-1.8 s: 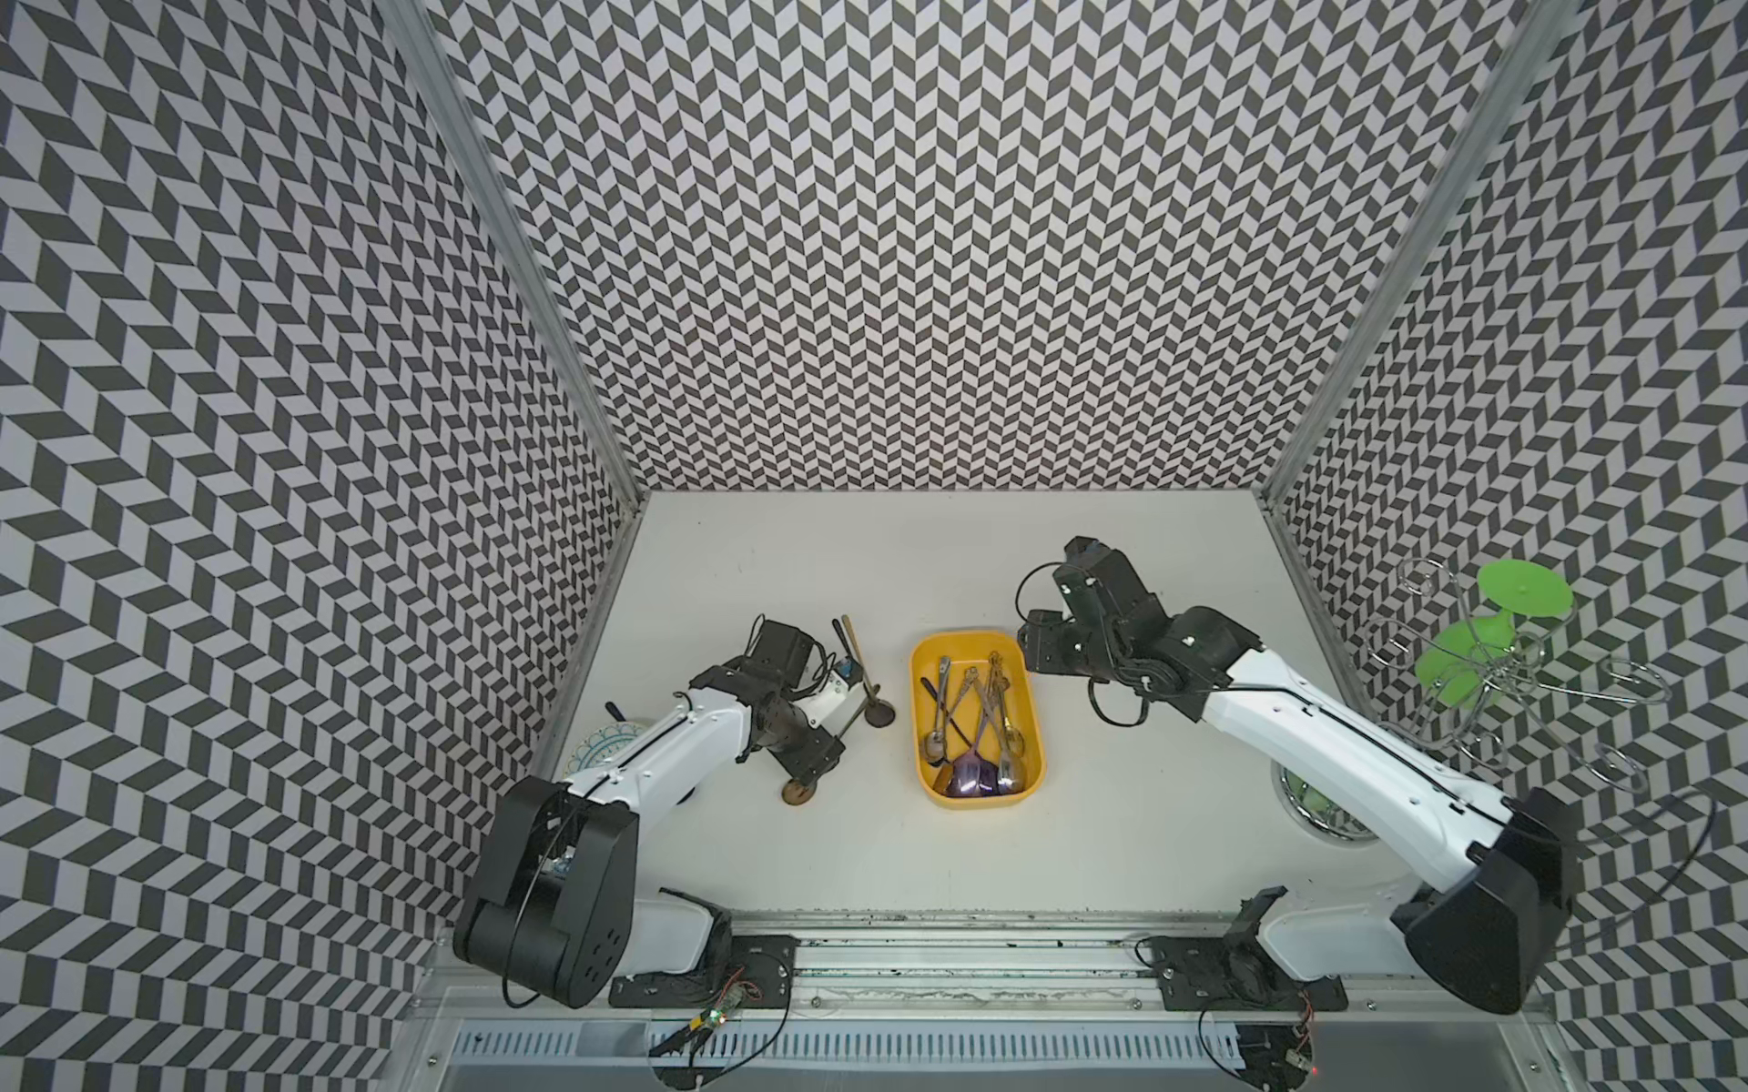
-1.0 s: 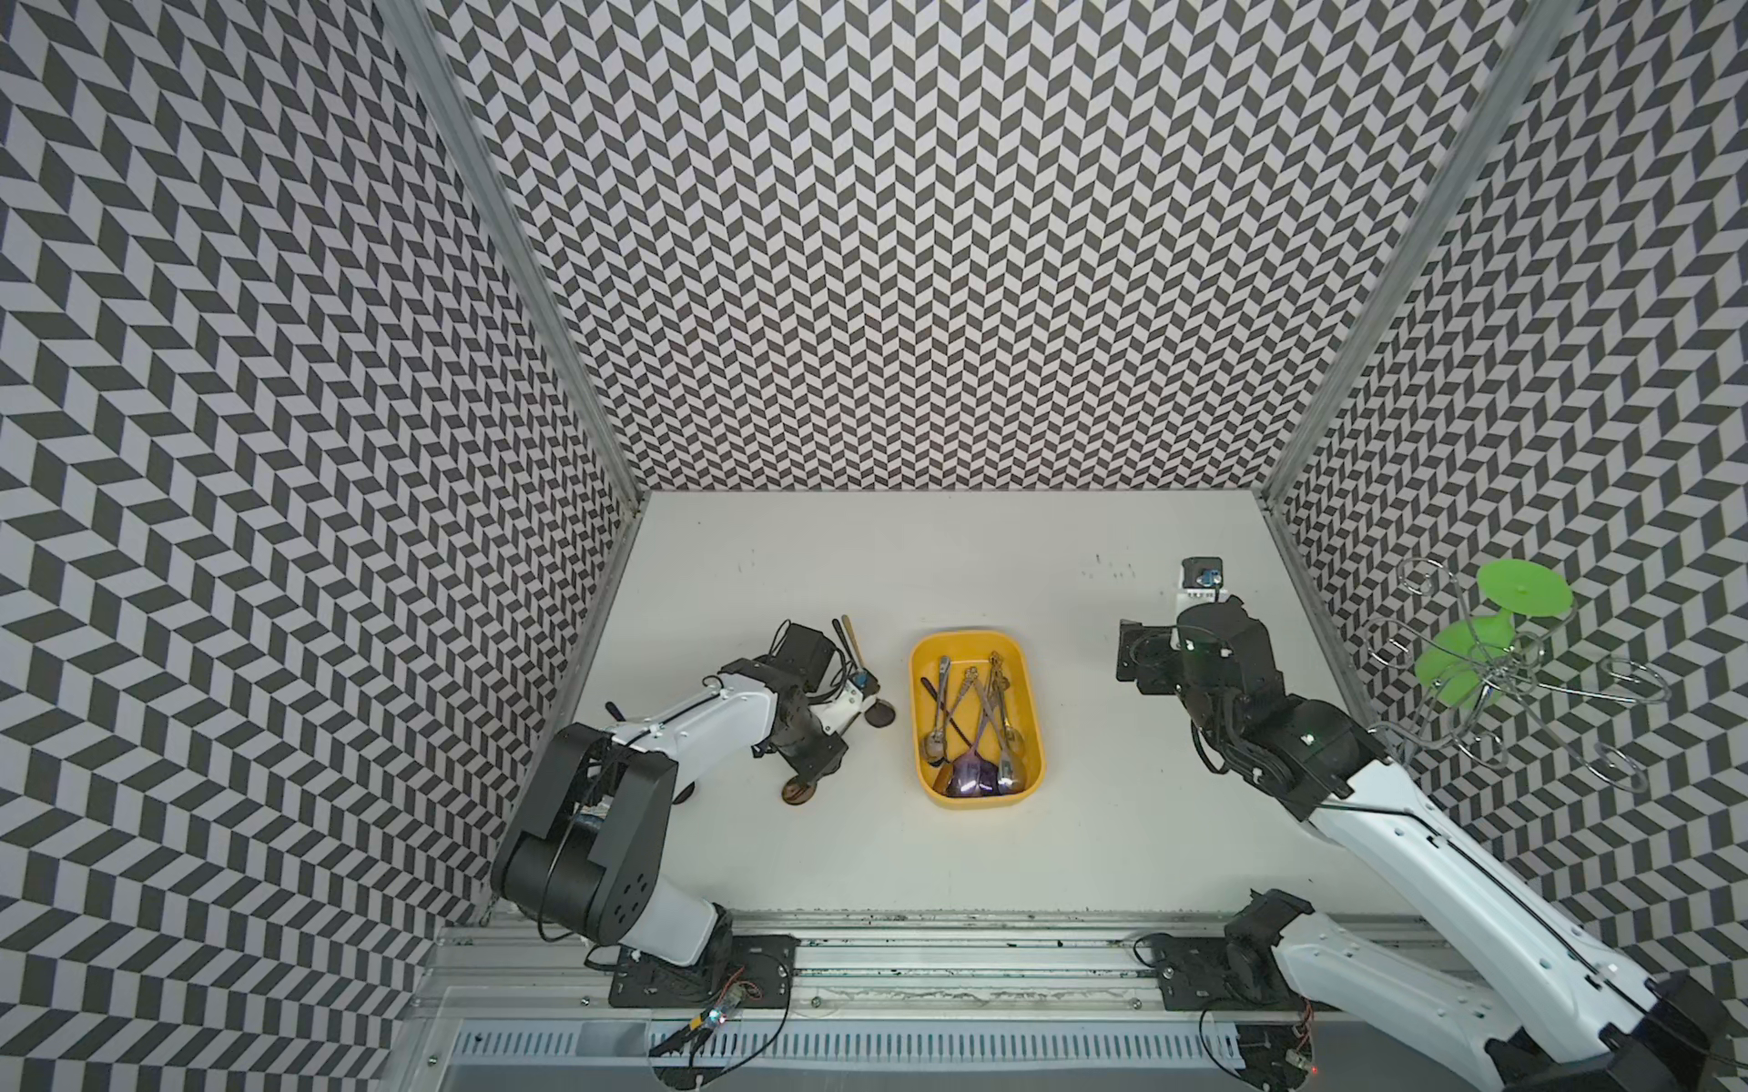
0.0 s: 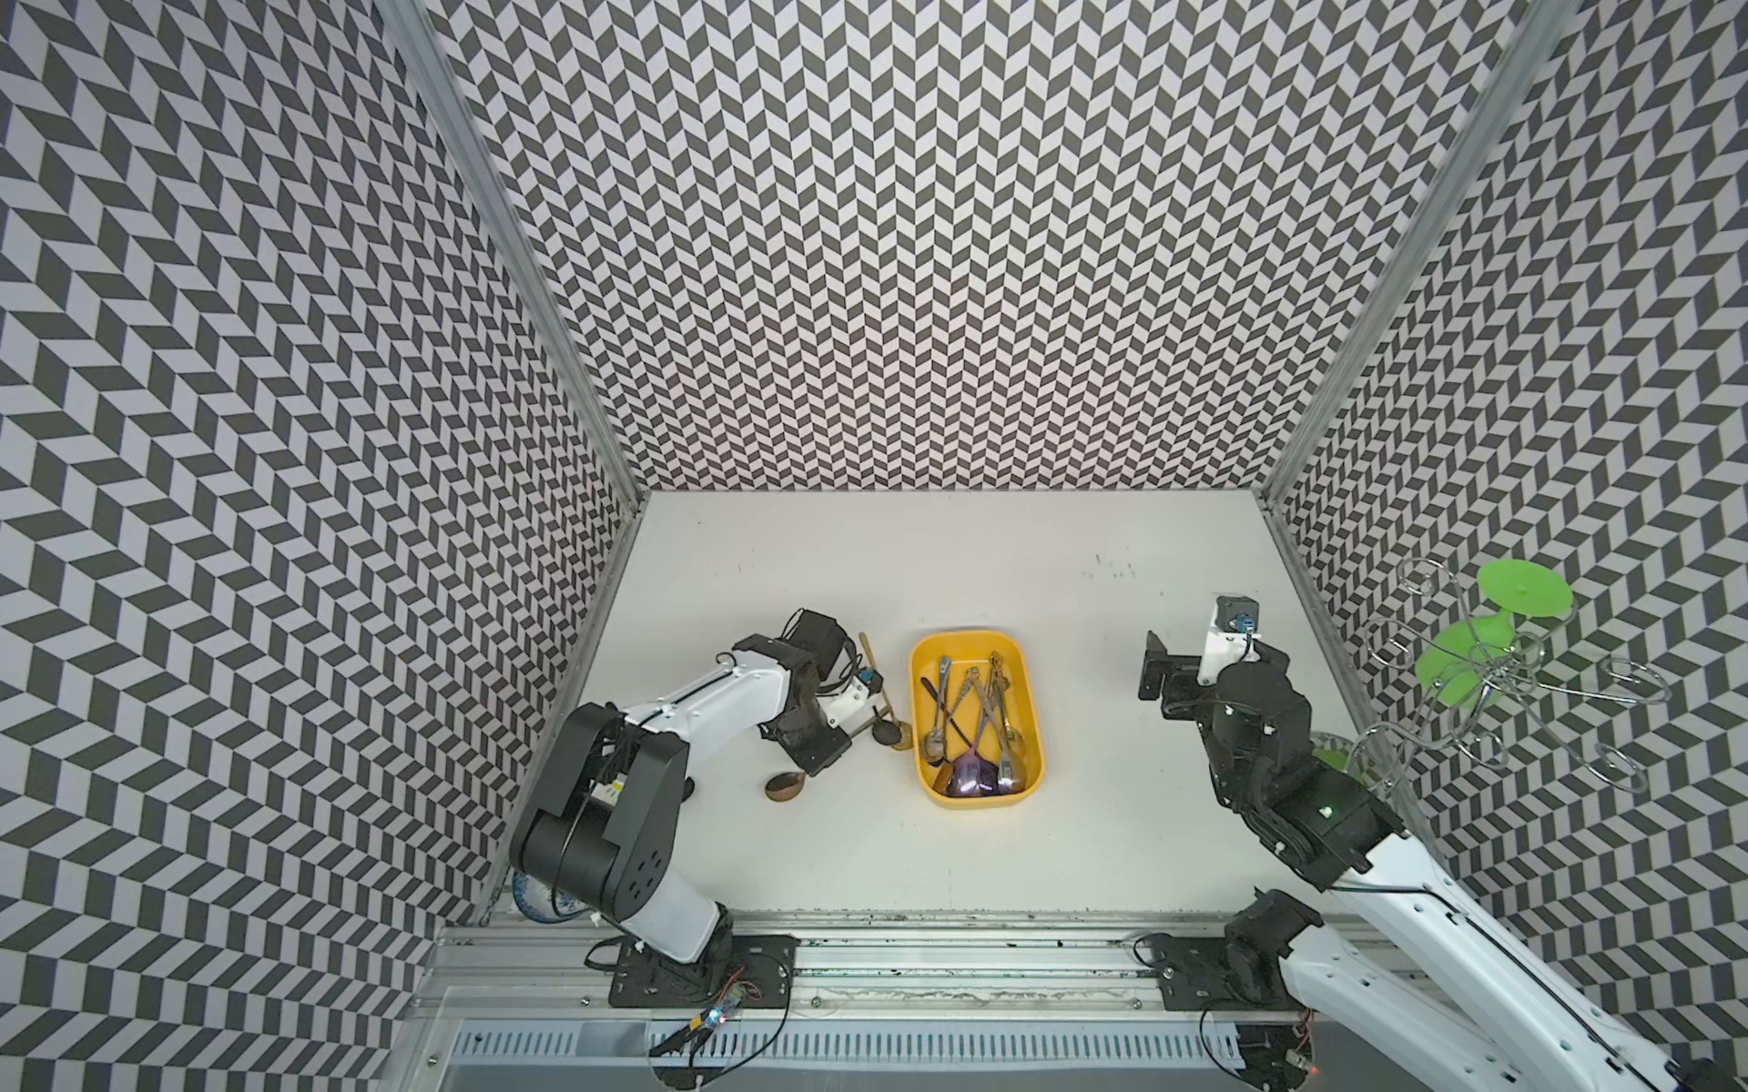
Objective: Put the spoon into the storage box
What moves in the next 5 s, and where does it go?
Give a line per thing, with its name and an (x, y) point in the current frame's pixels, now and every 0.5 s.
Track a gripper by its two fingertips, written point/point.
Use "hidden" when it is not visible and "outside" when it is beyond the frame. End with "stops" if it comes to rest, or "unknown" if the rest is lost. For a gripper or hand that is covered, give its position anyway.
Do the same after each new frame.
brown wooden spoon: (822, 748) (789, 759) (839, 691) (902, 681) (937, 691) (945, 704) stops
robot's left gripper: (823, 759)/(825, 761) (782, 765)/(783, 767) (833, 683)/(835, 685) (908, 686)/(909, 685) (934, 694)/(935, 693) (937, 704)/(948, 688) (931, 685)/(947, 669) (876, 655)/(914, 653) (826, 657)/(865, 661) (843, 713)/(883, 732) (851, 728)/(893, 754)
robot's right gripper: (1151, 635)/(1236, 636) (1154, 635)/(1239, 637) (1156, 635)/(1242, 638) (1158, 634)/(1244, 637) (1159, 633)/(1245, 637) (1160, 635)/(1246, 640) (1159, 635)/(1245, 639) (1117, 628)/(1198, 622) (1105, 632)/(1183, 621) (1113, 634)/(1193, 624) (1118, 637)/(1198, 628)

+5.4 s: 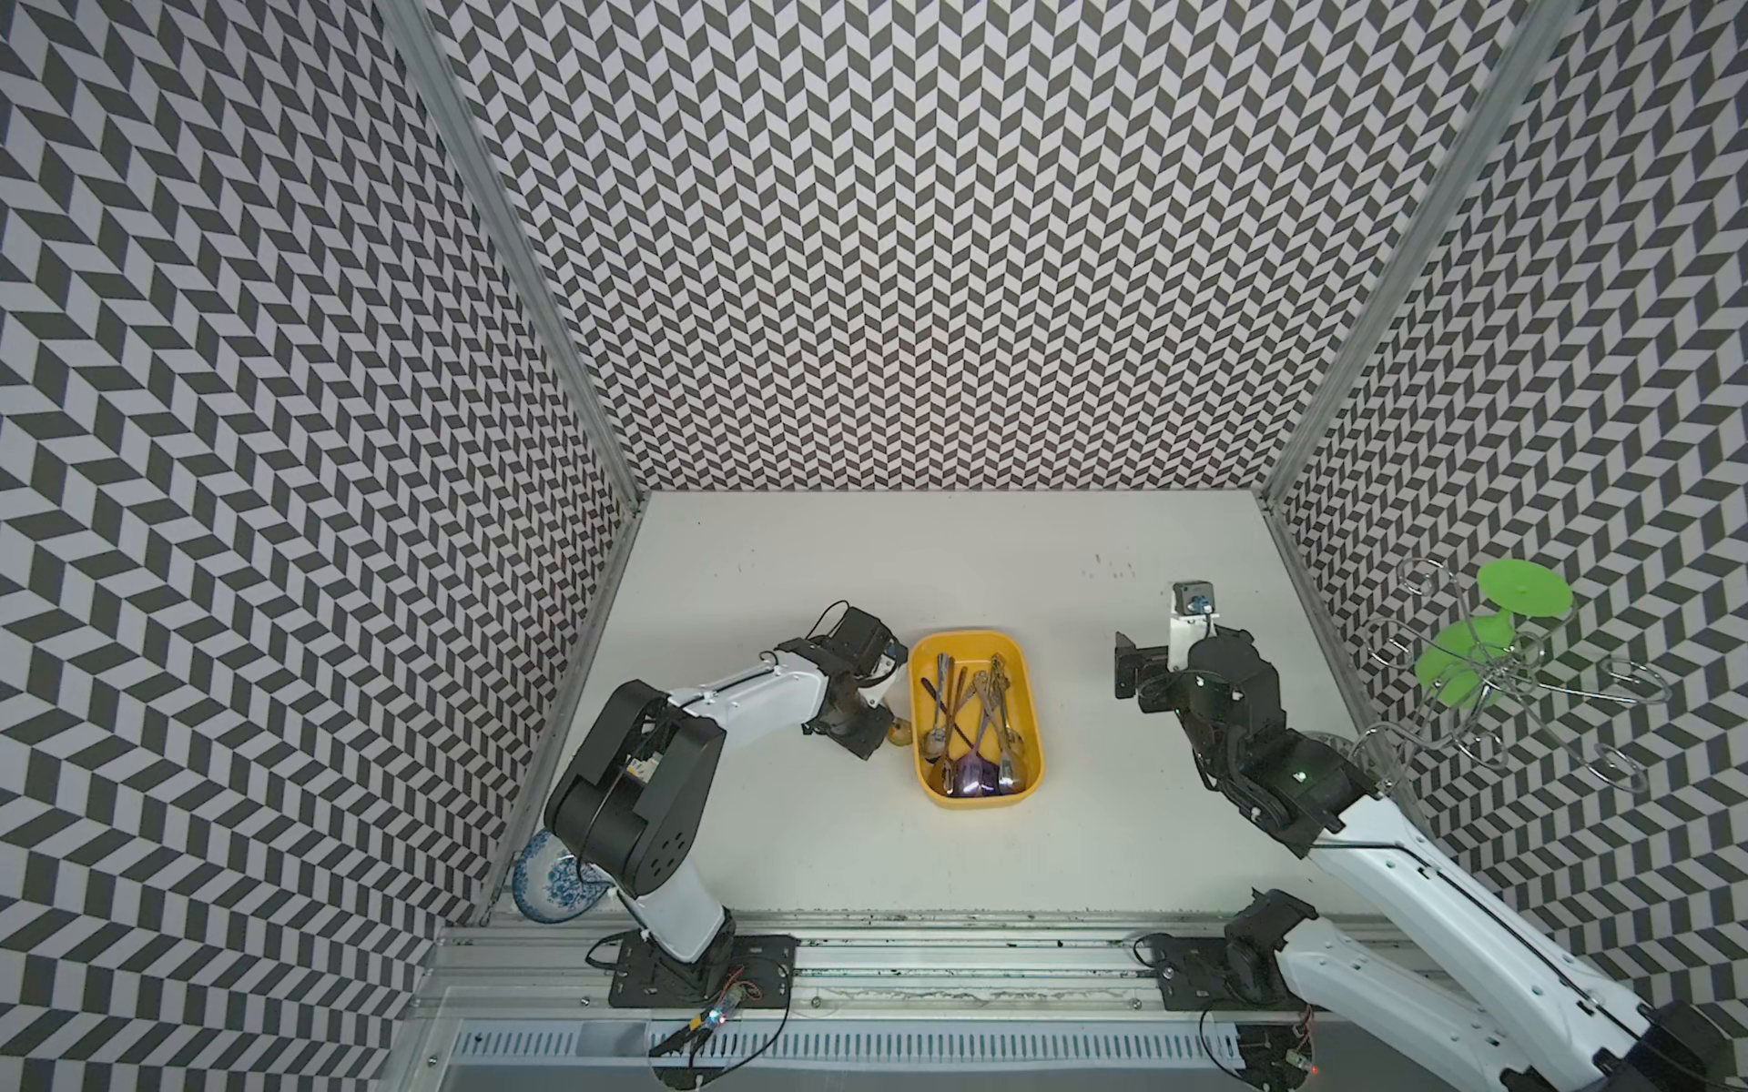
robot's left gripper: (855, 728)/(879, 744) (862, 726)/(864, 728) (858, 723)/(859, 724) (872, 715)/(873, 716) (900, 719)/(901, 720) (930, 753)/(930, 754) (901, 722)/(931, 749) (819, 661)/(867, 679) (729, 639)/(794, 646) (700, 645)/(768, 644) (700, 645)/(767, 644)
robot's right gripper: (1119, 636)/(1200, 627) (1119, 636)/(1200, 627) (1119, 636)/(1200, 627) (1120, 636)/(1200, 627) (1120, 638)/(1200, 629) (1117, 641)/(1197, 632) (1096, 617)/(1171, 606) (965, 622)/(1028, 599) (872, 635)/(922, 616) (835, 681)/(870, 665) (852, 697)/(882, 683)

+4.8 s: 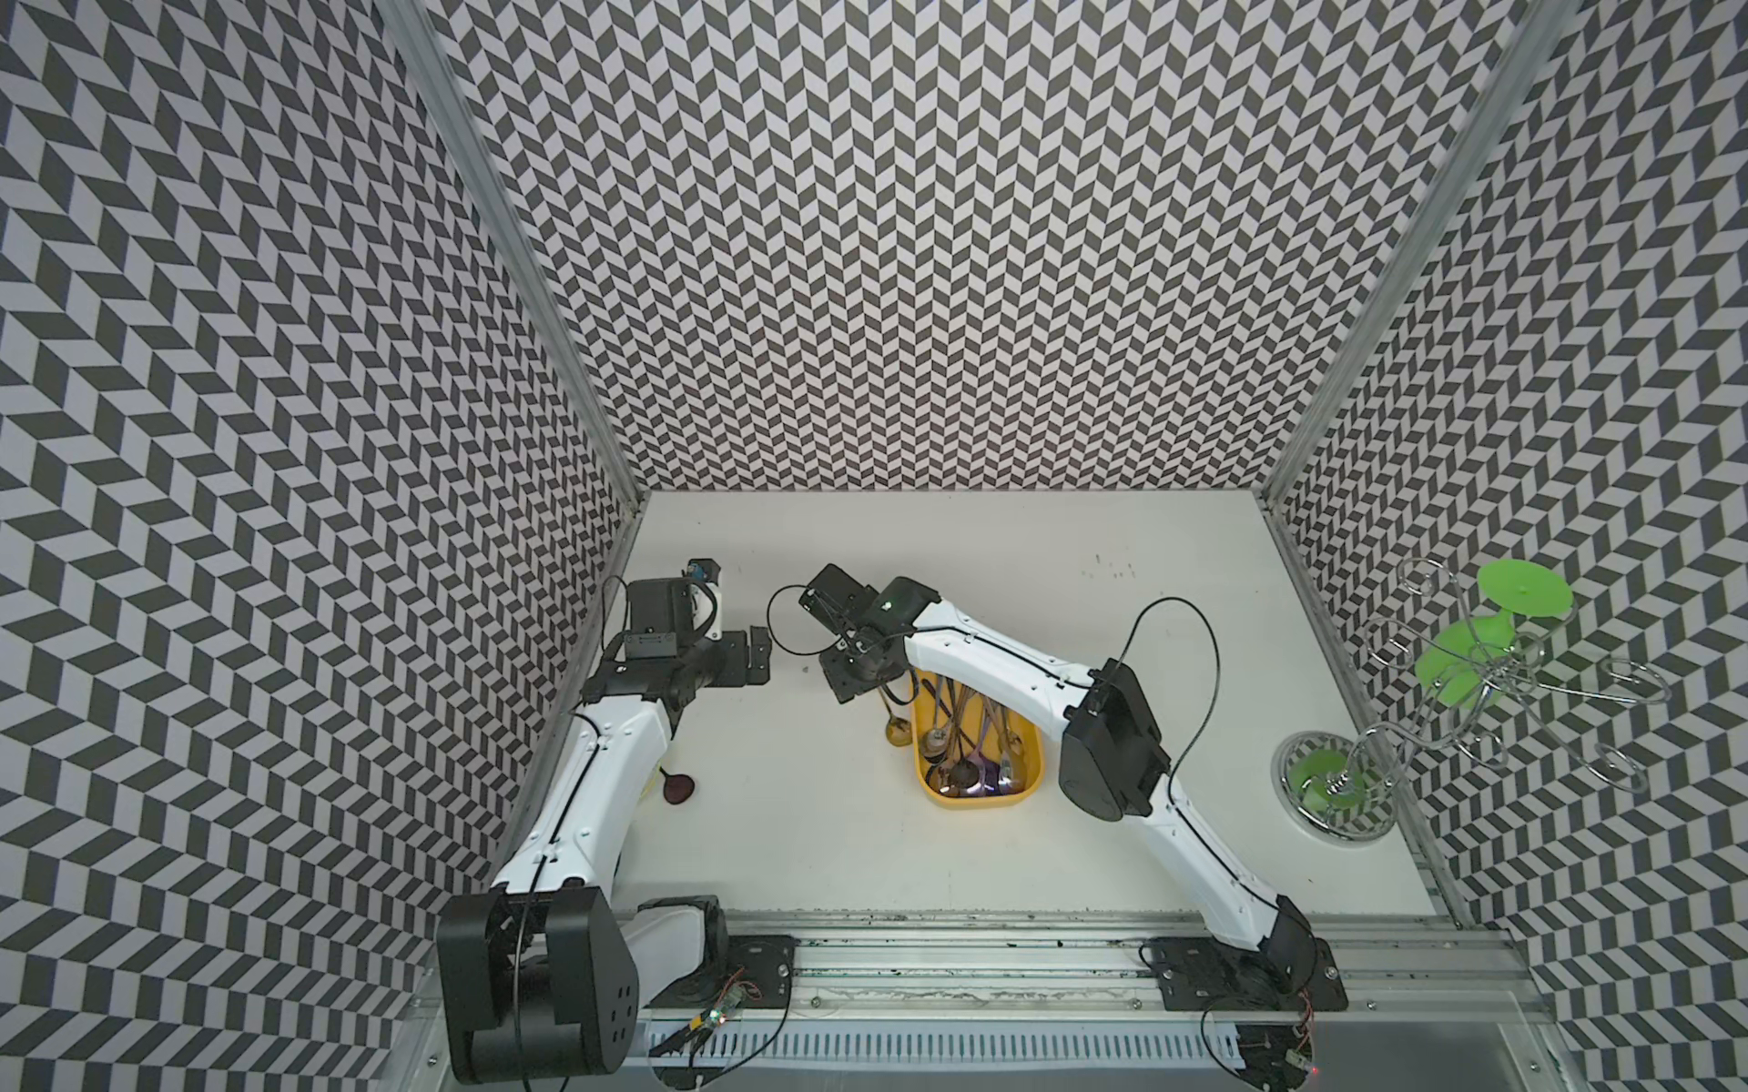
gold spoon: (882, 691) (882, 691) (879, 691) (870, 689) (862, 661) (924, 674) (975, 700) (992, 716) stops
robot's left gripper: (700, 645)/(767, 644) (700, 644)/(768, 643) (700, 644)/(768, 643) (698, 642)/(767, 641) (700, 642)/(768, 641) (708, 640)/(776, 644) (734, 609)/(798, 625) (746, 594)/(809, 608) (749, 603)/(811, 619) (742, 607)/(804, 622) (719, 621)/(784, 628)
robot's right gripper: (837, 685)/(867, 671) (860, 699)/(886, 686) (868, 696)/(877, 691) (860, 690)/(862, 690) (855, 657)/(856, 656) (916, 667)/(917, 667) (959, 683)/(960, 683) (972, 695)/(989, 695) (983, 662)/(1018, 663) (1017, 630)/(1090, 621) (1090, 638)/(1170, 623)

